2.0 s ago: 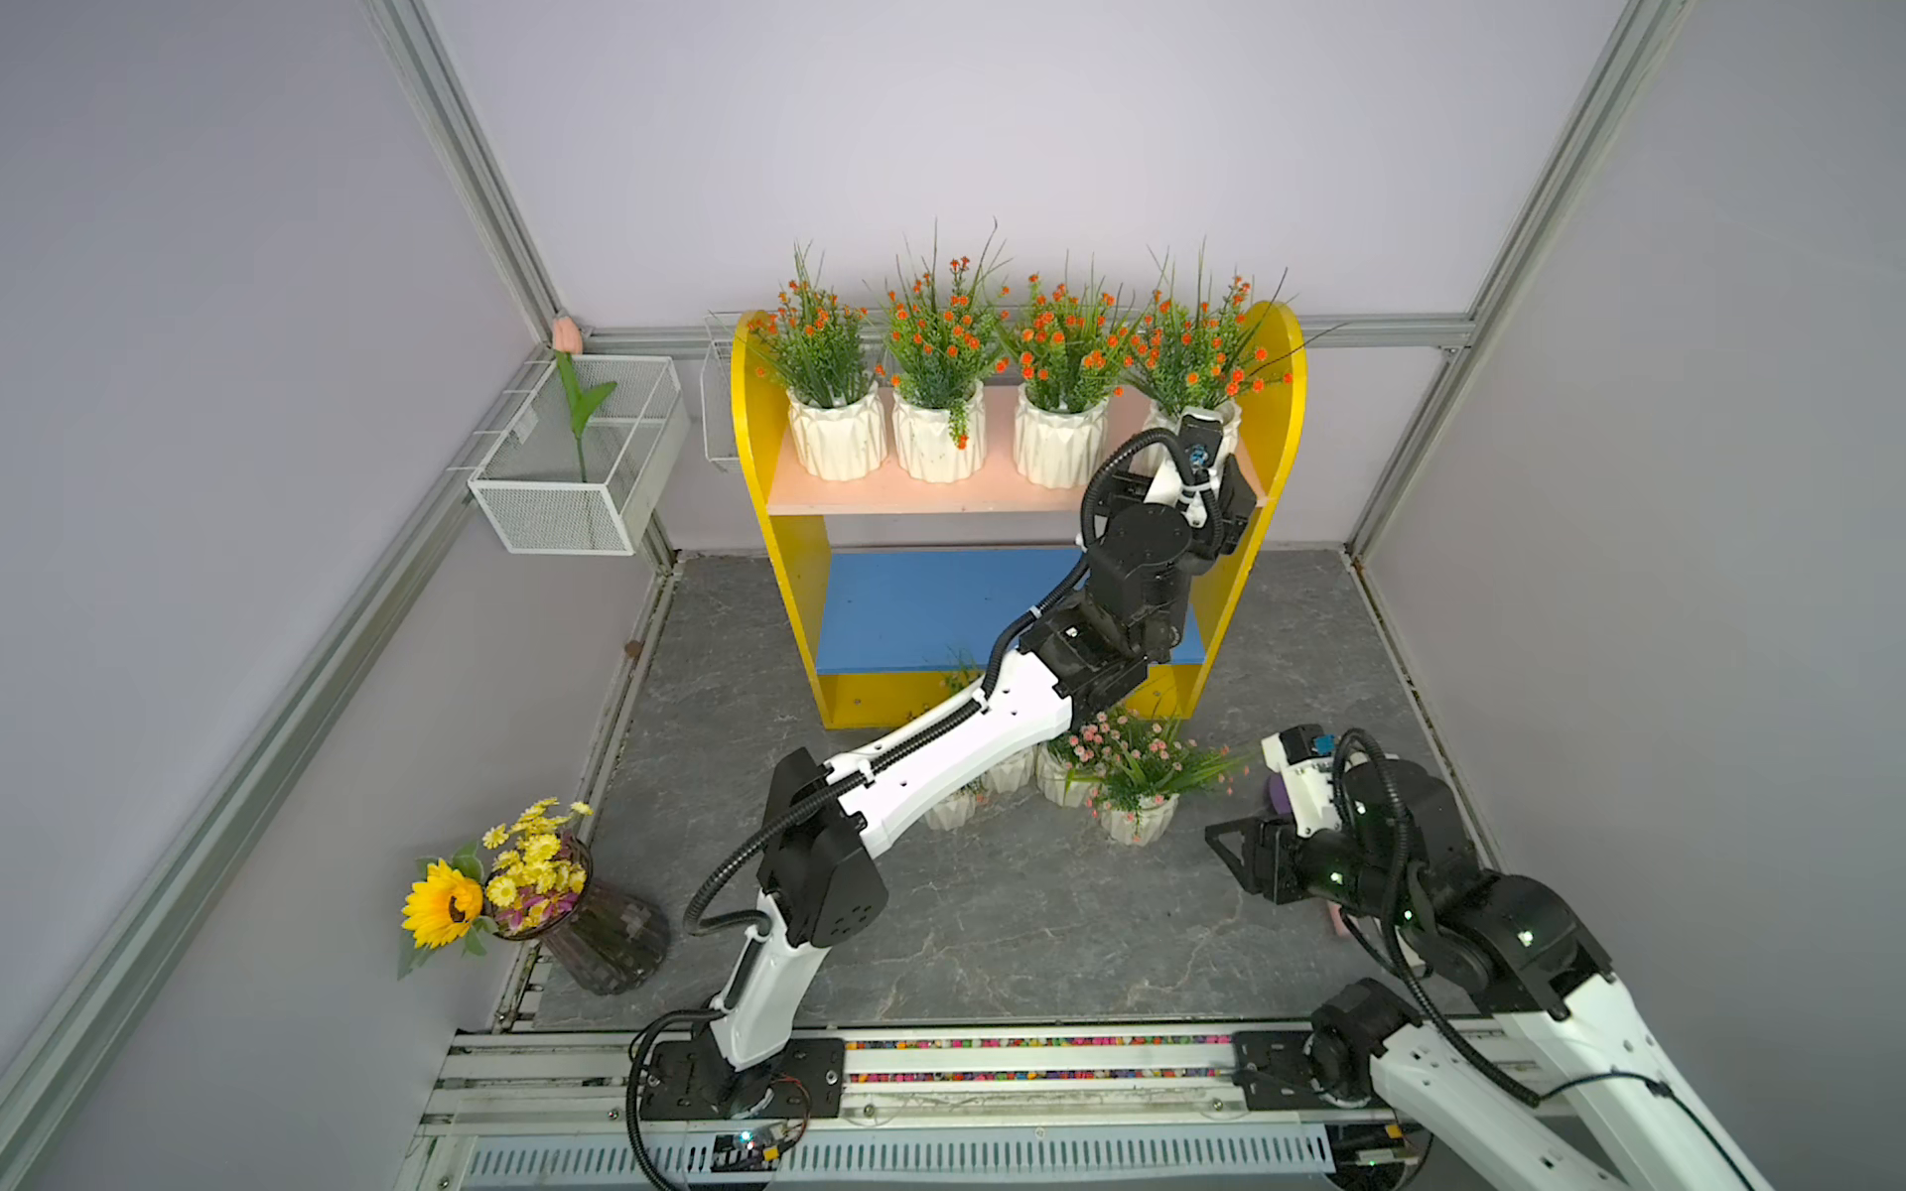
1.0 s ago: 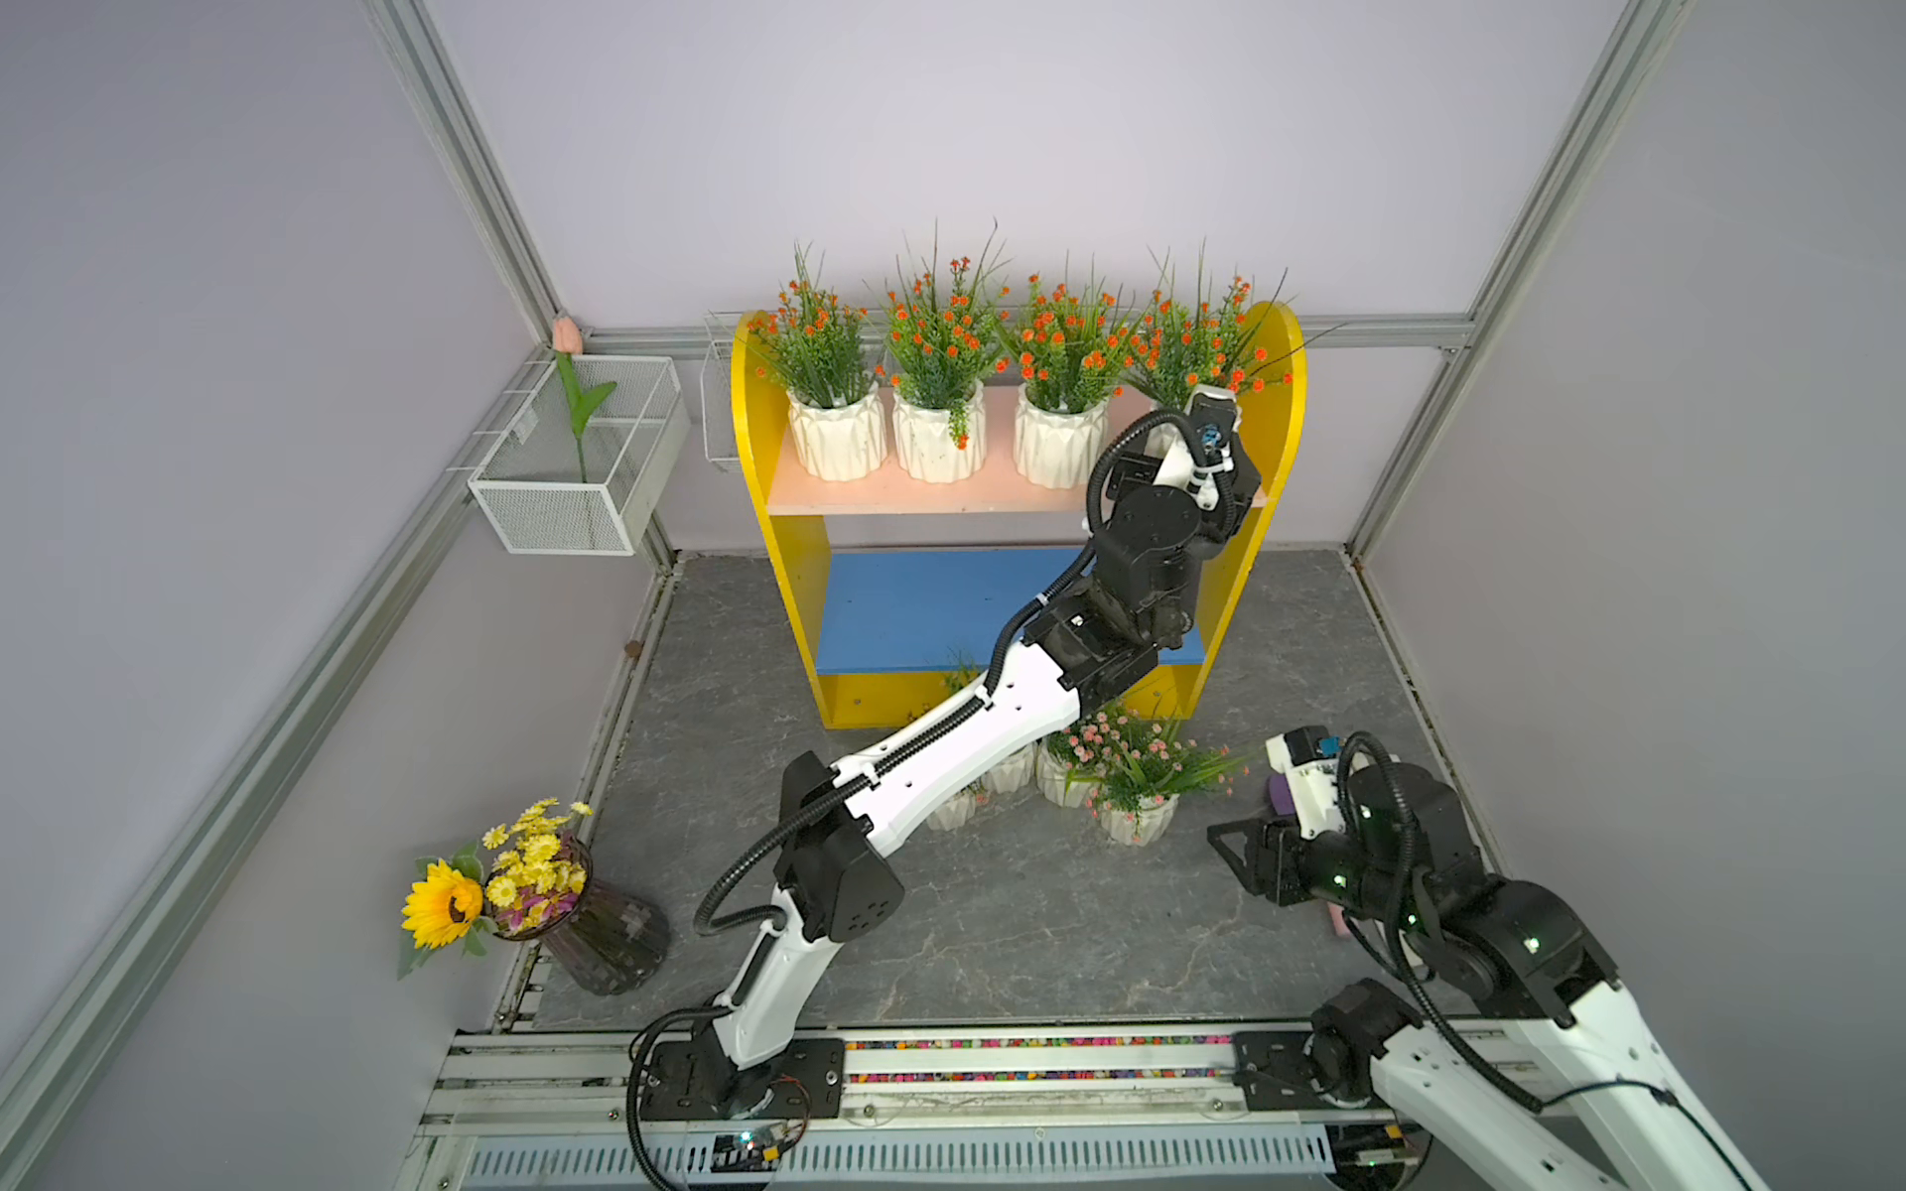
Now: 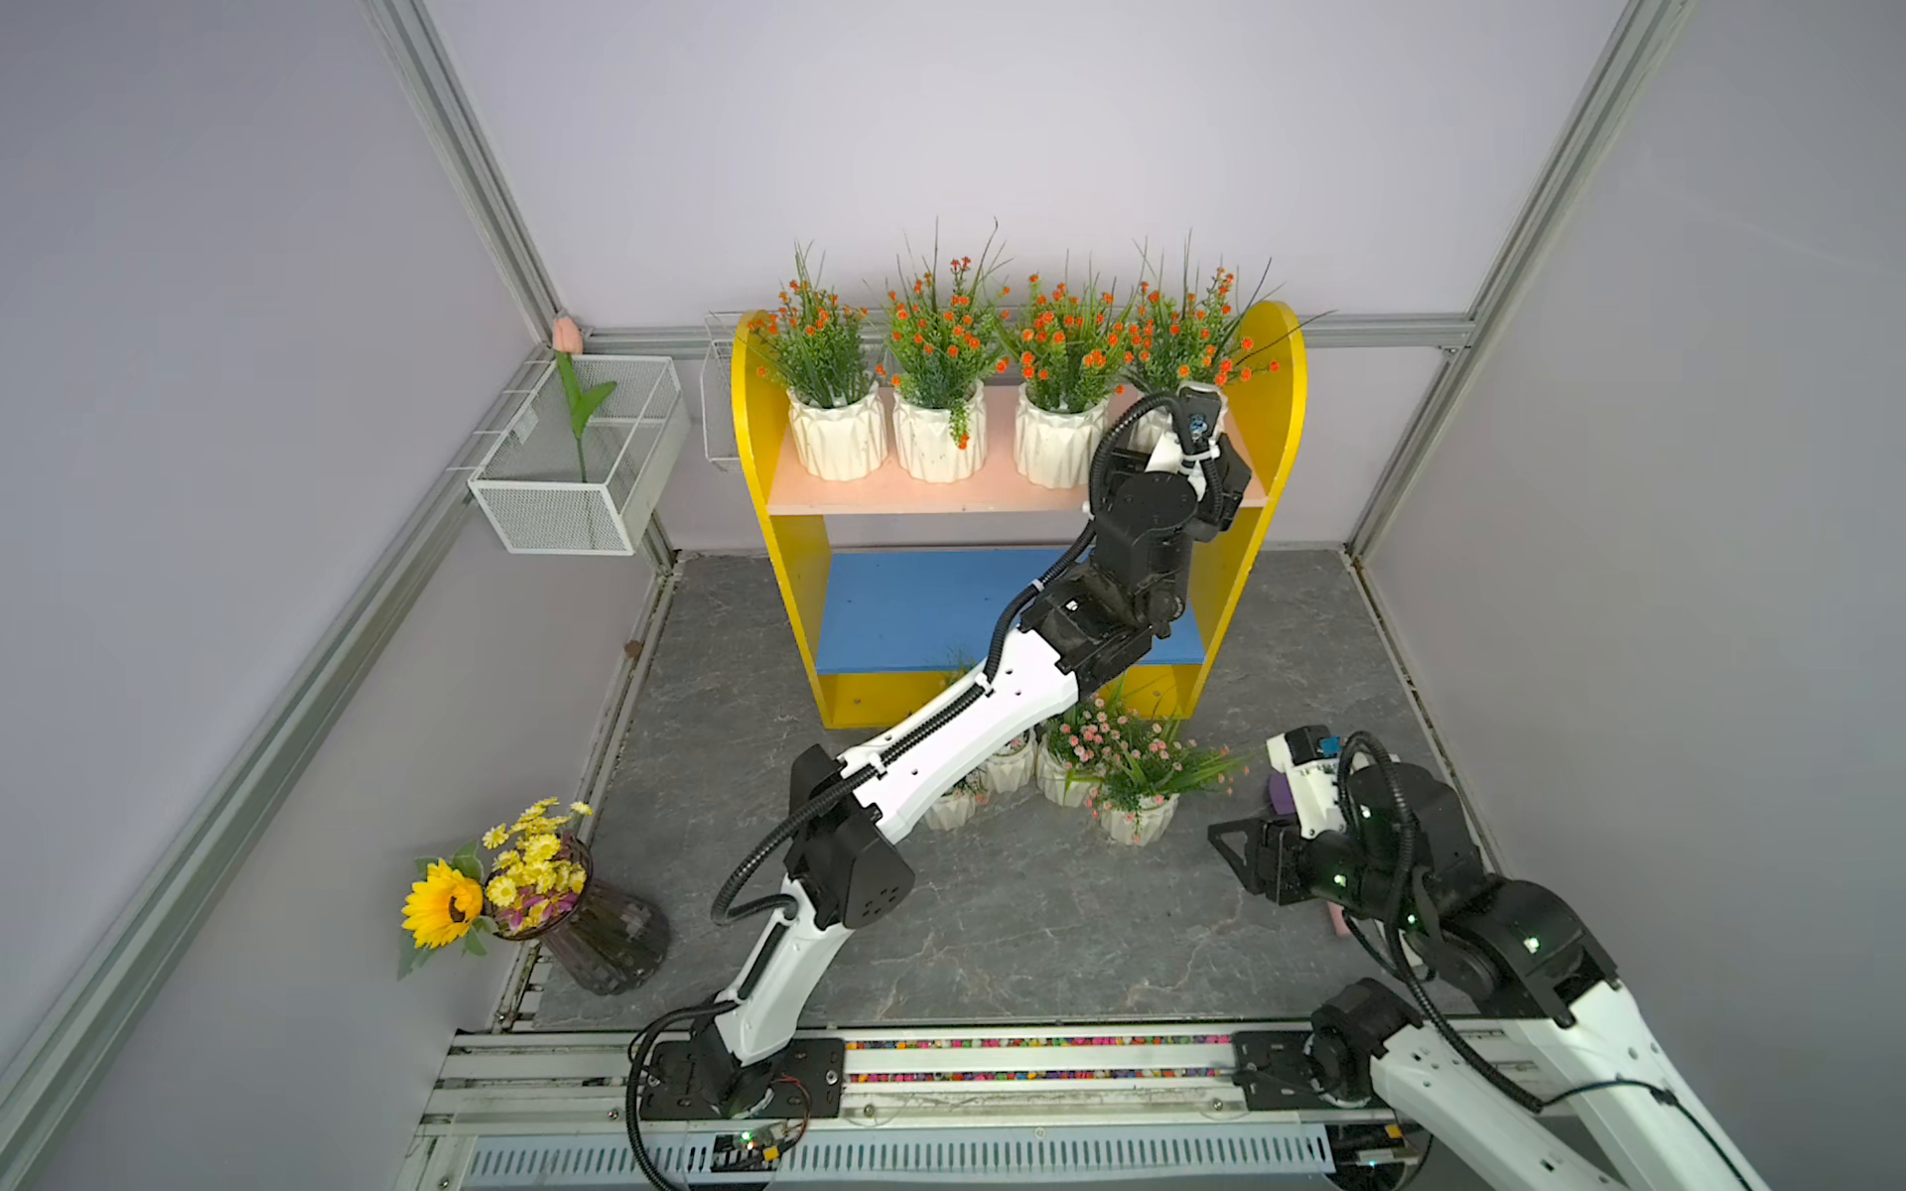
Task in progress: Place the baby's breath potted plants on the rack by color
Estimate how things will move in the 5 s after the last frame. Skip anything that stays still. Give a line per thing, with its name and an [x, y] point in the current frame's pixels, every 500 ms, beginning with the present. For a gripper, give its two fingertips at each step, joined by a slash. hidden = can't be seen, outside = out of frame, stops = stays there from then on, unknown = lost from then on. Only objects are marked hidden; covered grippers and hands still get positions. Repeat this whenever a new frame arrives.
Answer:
robot's left gripper: [1138, 421]/[1222, 441] [1144, 450]/[1230, 478] [1089, 474]/[1182, 504] [932, 592]/[1026, 612] [875, 704]/[963, 720] [838, 770]/[923, 780] [840, 793]/[922, 807] [862, 804]/[940, 827] [853, 810]/[931, 835] stops
robot's right gripper: [1213, 830]/[1248, 825] [1213, 830]/[1249, 825] [1213, 830]/[1249, 825] [1186, 828]/[1219, 822] [1107, 841]/[1137, 827] [1023, 818]/[1053, 803] [989, 803]/[1012, 793] [974, 778]/[991, 772] [964, 770]/[978, 765] stops

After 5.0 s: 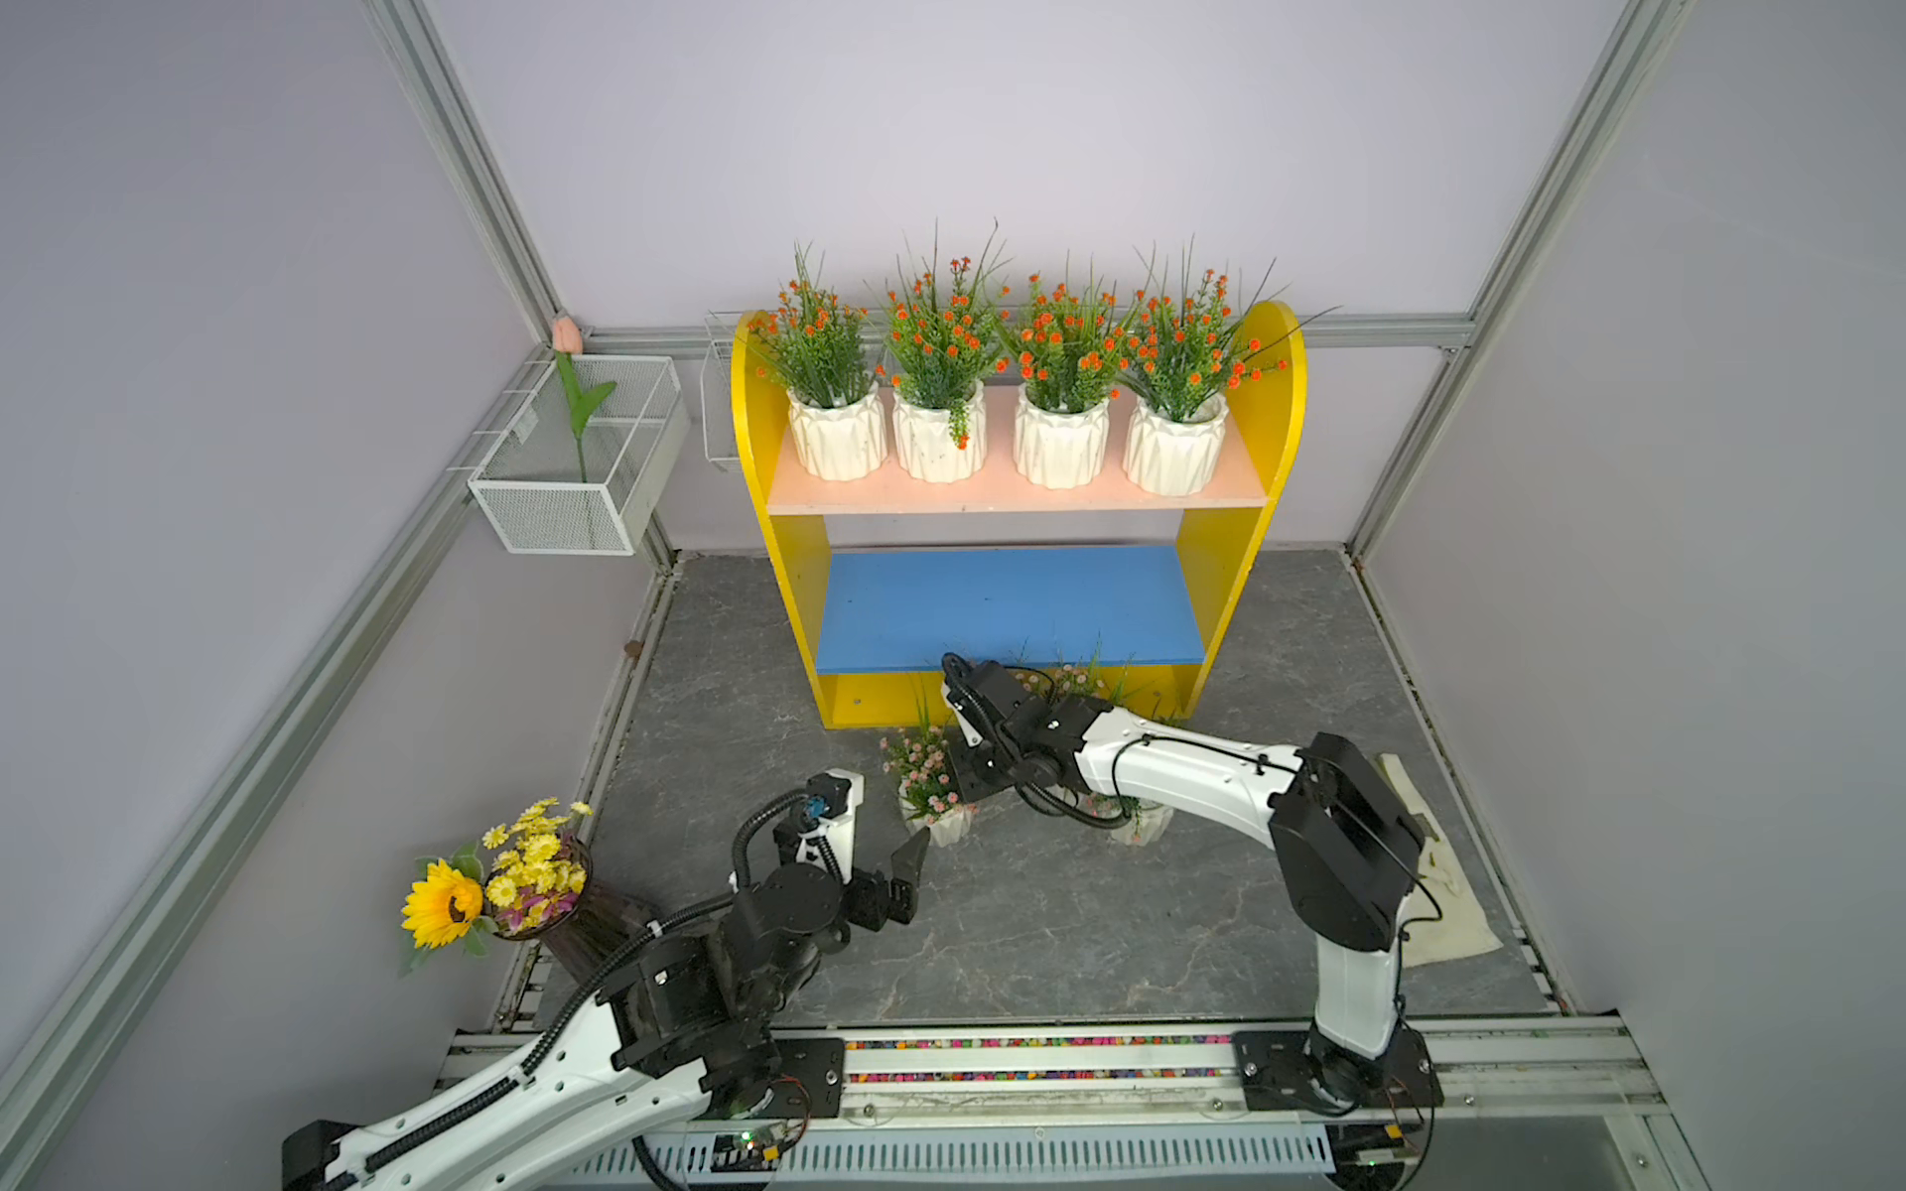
pink baby's breath in white pot: [932, 783] [960, 789] [981, 779] [986, 768] [983, 774] [980, 780] stops
robot's left gripper: [847, 808]/[925, 833] [851, 805]/[928, 829] [886, 803]/[960, 835] [915, 799]/[985, 838] [929, 784]/[999, 827] [932, 776]/[1003, 821] [938, 771]/[1009, 816] [933, 770]/[1005, 814] stops
robot's right gripper: [959, 772]/[964, 770] [991, 773]/[995, 771] [1015, 764]/[1019, 762] [1014, 741]/[1017, 739] [1008, 752]/[1011, 751] [1001, 755]/[1004, 754] stops

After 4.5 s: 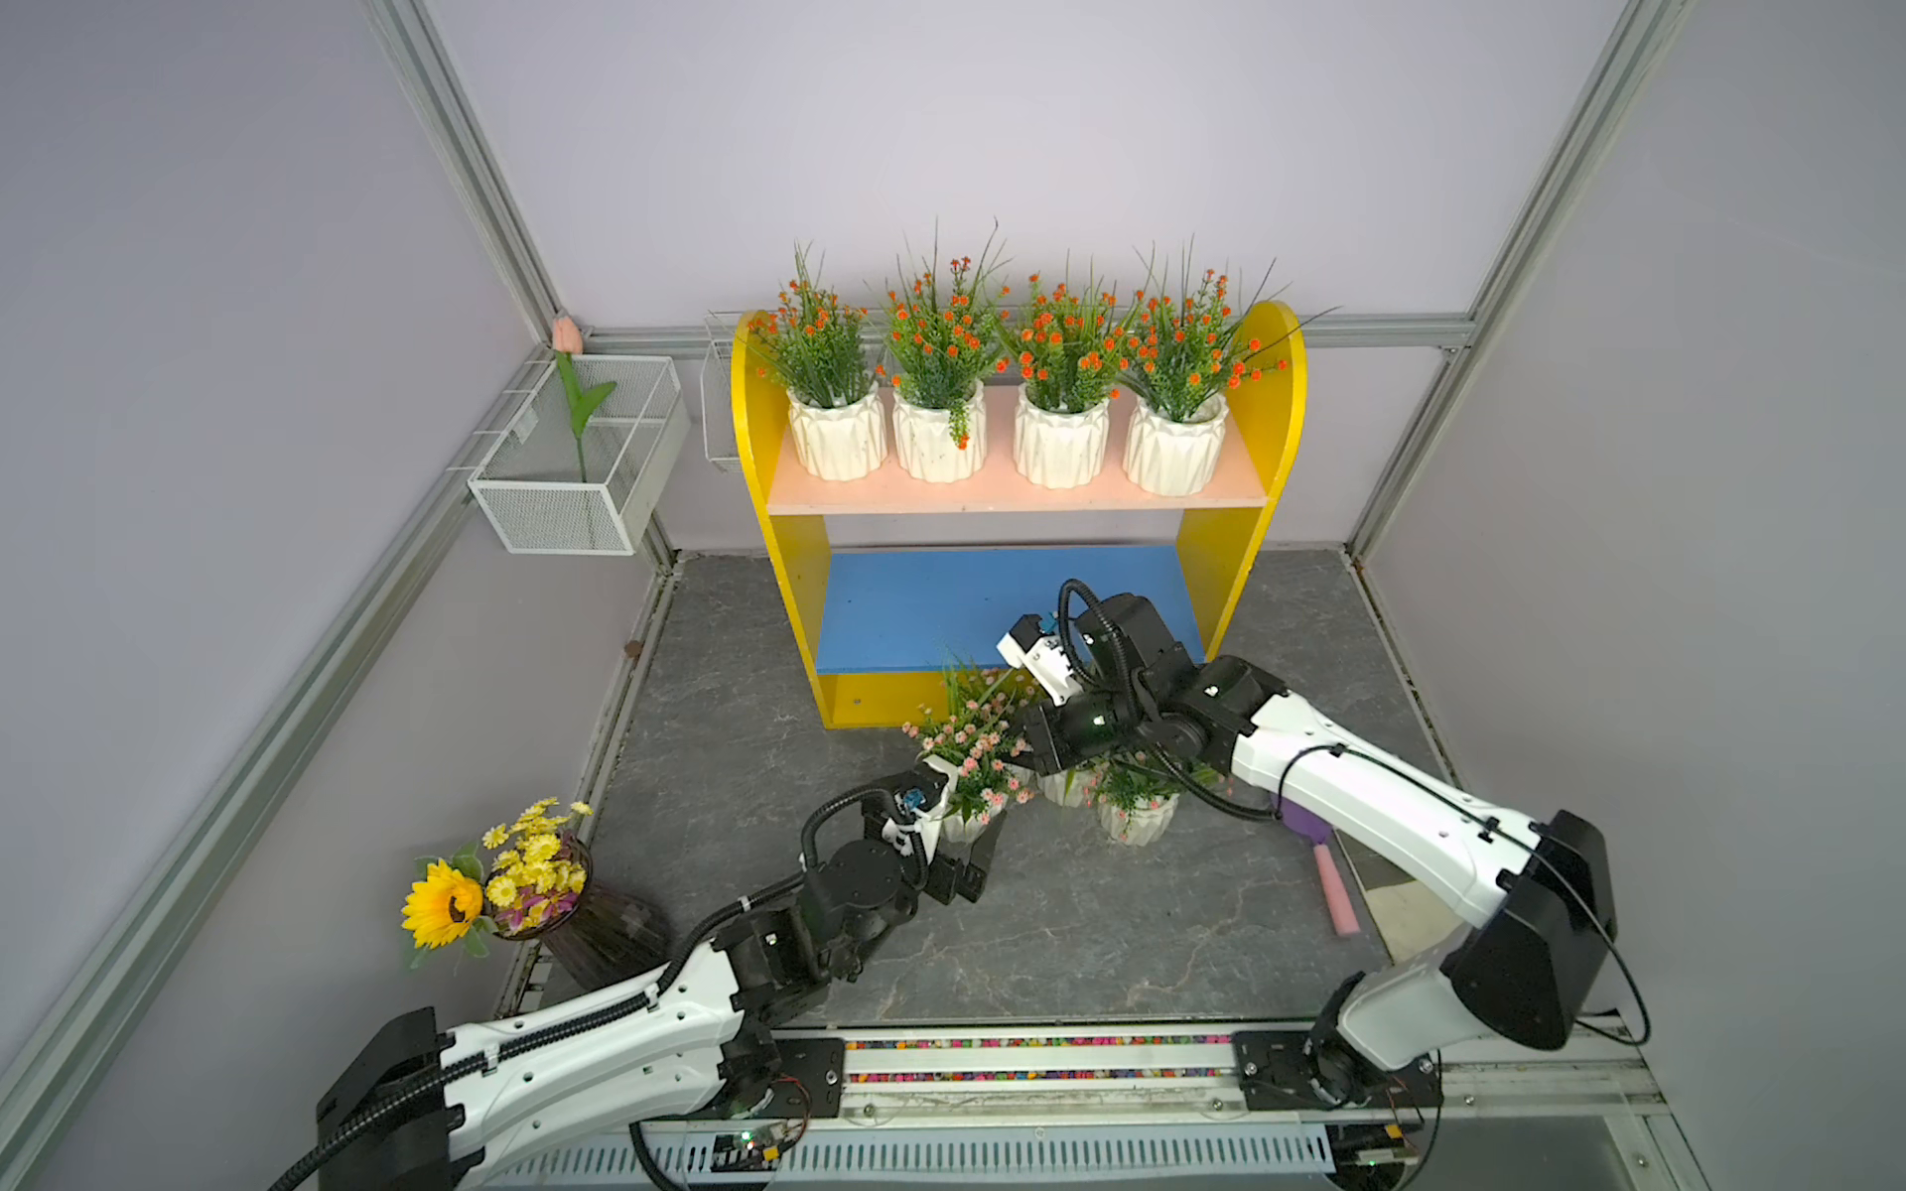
pink baby's breath in white pot: [971, 777] [966, 776] [961, 775] [950, 771] [937, 765] [913, 741] [903, 688] [892, 627] [888, 601] [877, 588] [876, 584]
robot's left gripper: [926, 768]/[999, 810] [932, 773]/[994, 809] [928, 770]/[992, 805] [920, 769]/[986, 799] [910, 763]/[978, 789] [886, 741]/[957, 757] [876, 697]/[947, 707] [859, 645]/[929, 649] [856, 626]/[923, 628] [850, 612]/[914, 610] [849, 608]/[911, 602]
robot's right gripper: [990, 754]/[993, 753] [989, 753]/[991, 752] [984, 749]/[989, 748] [984, 754]/[990, 752] [1013, 745]/[1020, 743] [1059, 744]/[1066, 742] [1070, 752]/[1078, 750] [1085, 755]/[1092, 753] [1092, 762]/[1100, 761] [1102, 769]/[1110, 768] [1108, 772]/[1117, 771]

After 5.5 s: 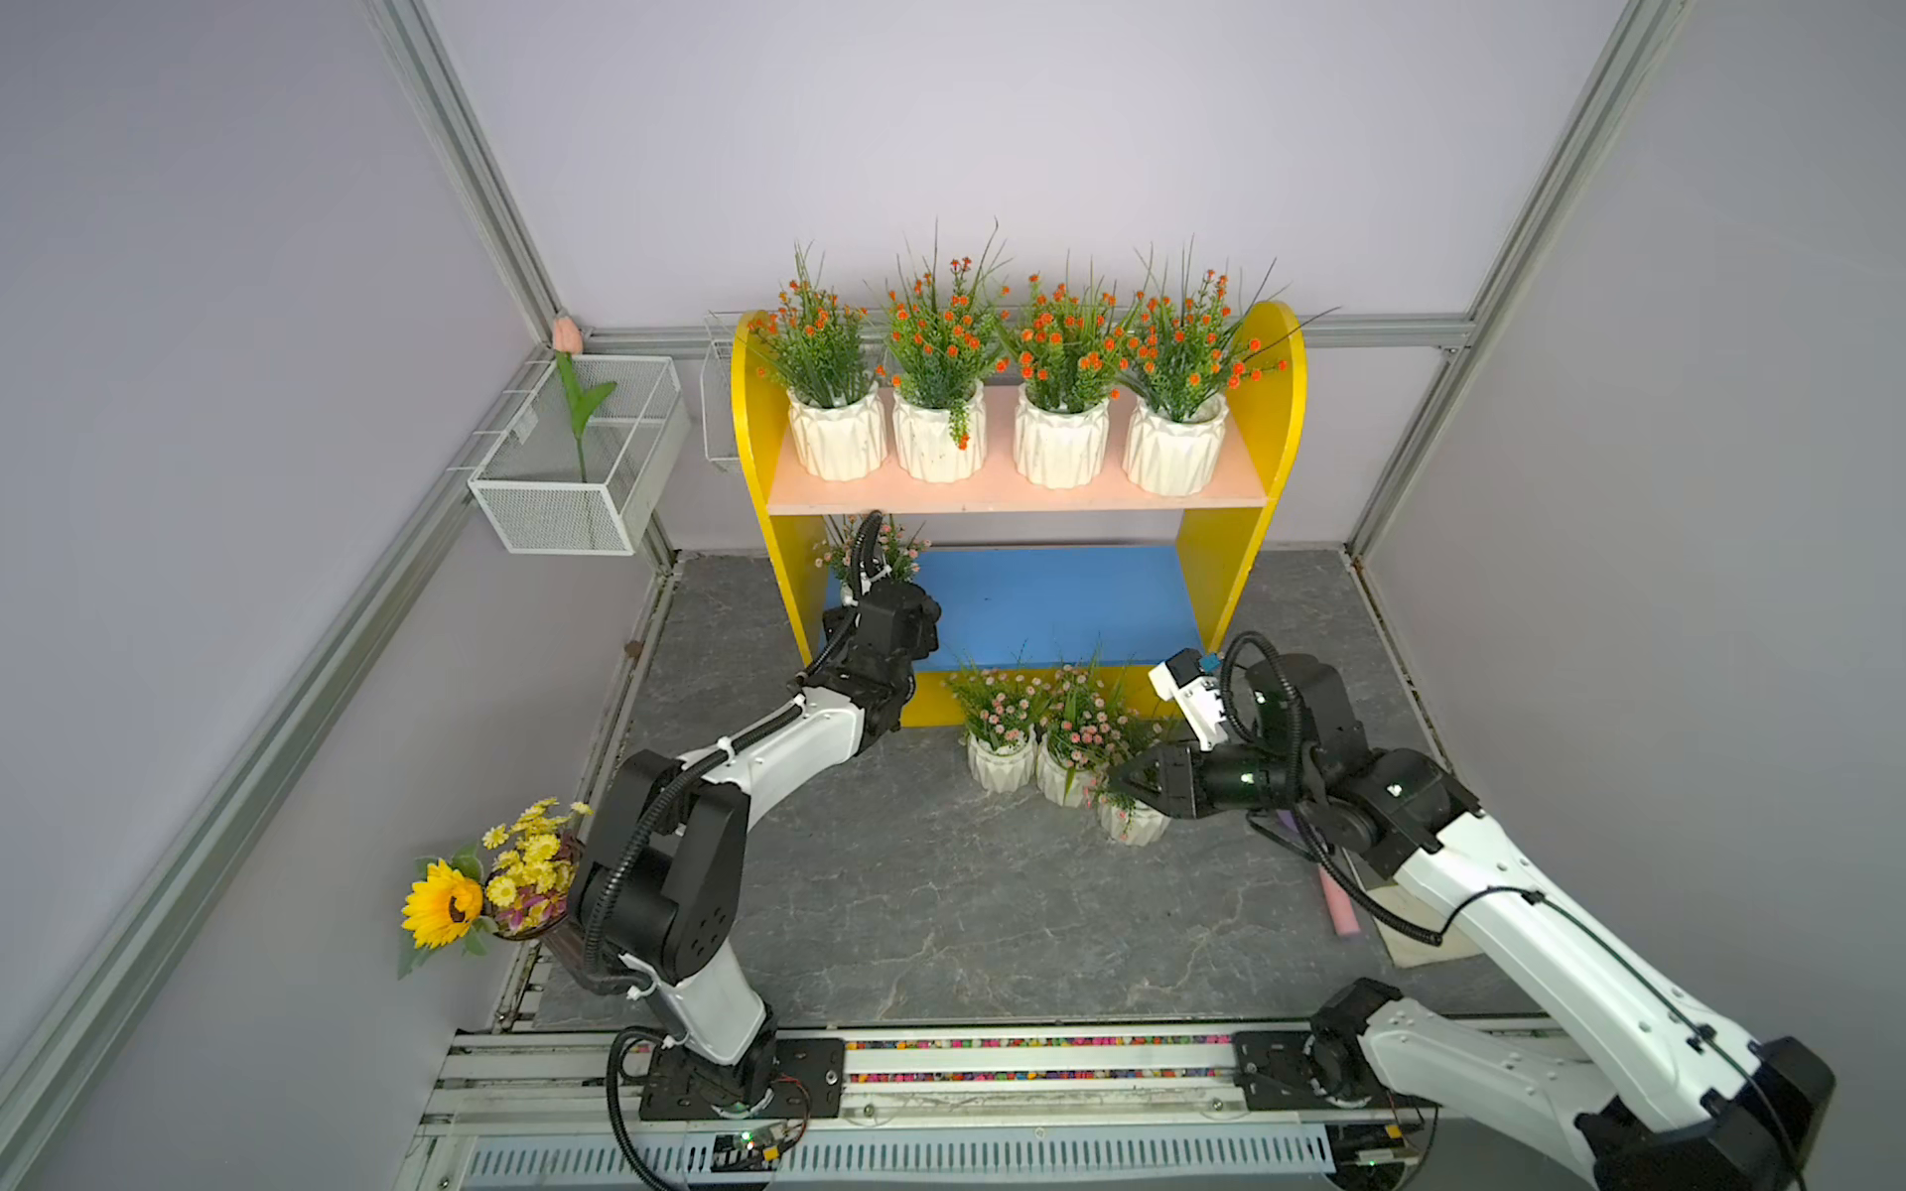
robot's left gripper: [848, 610]/[909, 603] [838, 601]/[910, 588] [841, 592]/[916, 581] [870, 654]/[945, 652] [874, 711]/[948, 714] [919, 752]/[988, 766] [942, 767]/[1010, 790] [954, 770]/[1021, 798] [962, 778]/[1030, 811] [970, 779]/[1037, 815] [1004, 802]/[1067, 853]
robot's right gripper: [1112, 778]/[1121, 776] [1116, 780]/[1128, 779] [1131, 781]/[1143, 780] [1164, 822]/[1178, 821] [1174, 855]/[1189, 856] [1173, 830]/[1194, 832] [1165, 798]/[1183, 799] [1163, 790]/[1178, 791] [1165, 781]/[1173, 781] [1189, 799]/[1196, 799] [1190, 779]/[1196, 779]

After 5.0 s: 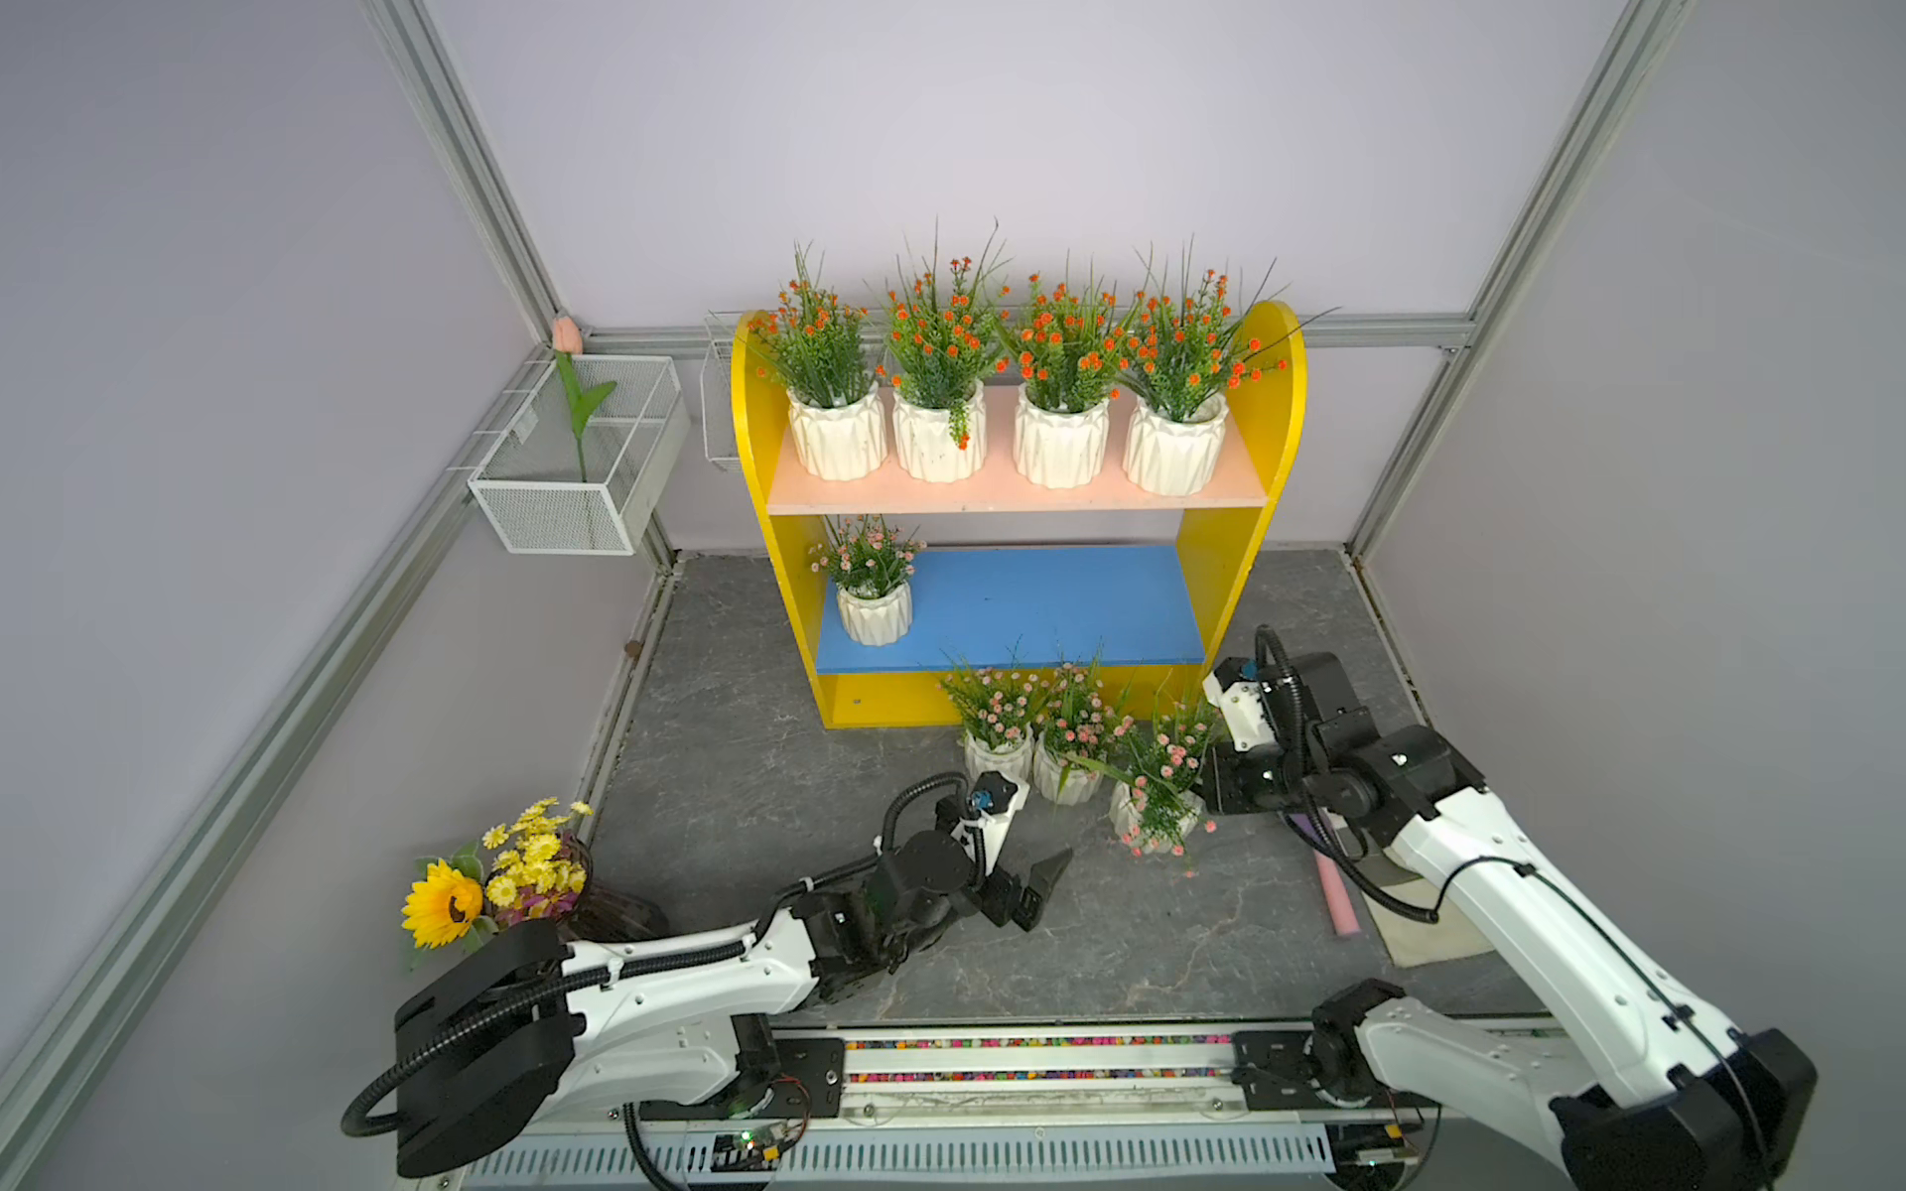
pink baby's breath in white pot: [1162, 783] [1147, 798] [1129, 813] [1122, 811] [1097, 768] [1052, 648] [1023, 577] [1002, 571] [979, 569] stops
robot's left gripper: [1004, 802]/[1067, 853] [1069, 811]/[1129, 875] [1087, 810]/[1147, 875] [1091, 806]/[1147, 867] [1061, 775]/[1123, 824] [1001, 644]/[1074, 670] [981, 594]/[1048, 609] [961, 574]/[1026, 583] [945, 574]/[1008, 579] stops
robot's right gripper: [1190, 779]/[1196, 779] [1168, 792]/[1173, 792] [1148, 813]/[1154, 813] [1134, 816]/[1141, 815] [1164, 792]/[1180, 791] [1200, 801]/[1219, 801] [1208, 811]/[1227, 810] [1210, 828]/[1229, 827] stops

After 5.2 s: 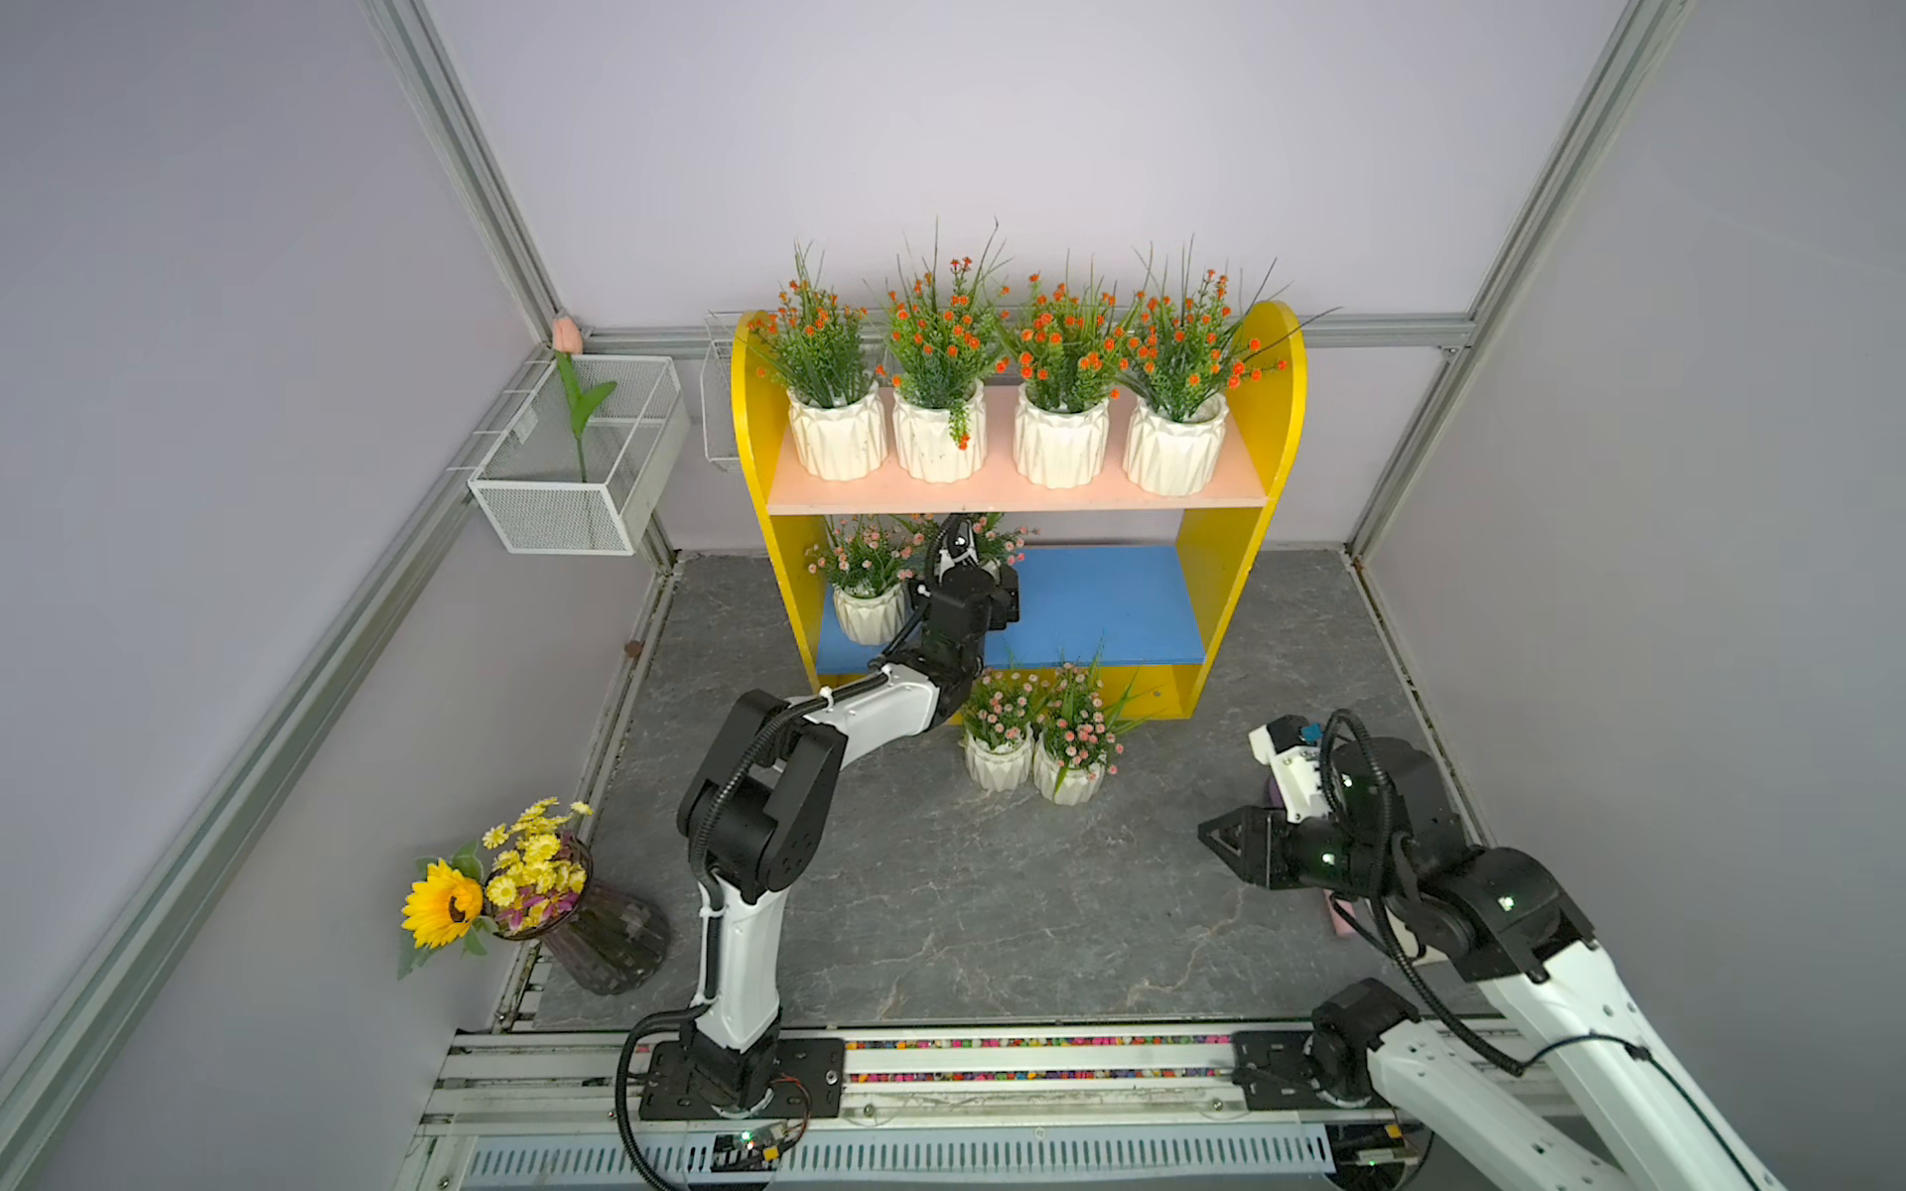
pink baby's breath in white pot: [1075, 741] [1075, 741] [1075, 741] [1075, 741] [1075, 741] [1075, 741] [1074, 741] [1071, 740] [1087, 743] [1110, 761] [1125, 786]
robot's left gripper: [941, 571]/[1003, 570] [940, 577]/[1005, 573] [934, 593]/[1003, 591] [914, 597]/[989, 596] [903, 665]/[979, 664] [895, 731]/[971, 733] [885, 754]/[960, 755] [900, 766]/[975, 774] [930, 769]/[1005, 789] [995, 802]/[1063, 842] [1082, 789]/[1148, 841]
robot's right gripper: [1202, 830]/[1222, 830] [1203, 831]/[1226, 831] [1195, 828]/[1220, 828] [1176, 815]/[1201, 816] [1144, 791]/[1169, 793] [1109, 774]/[1131, 774] [1094, 752]/[1114, 752] [1092, 741]/[1105, 741] [1111, 748]/[1117, 748] [1144, 749]/[1150, 749] [1148, 787]/[1153, 787]

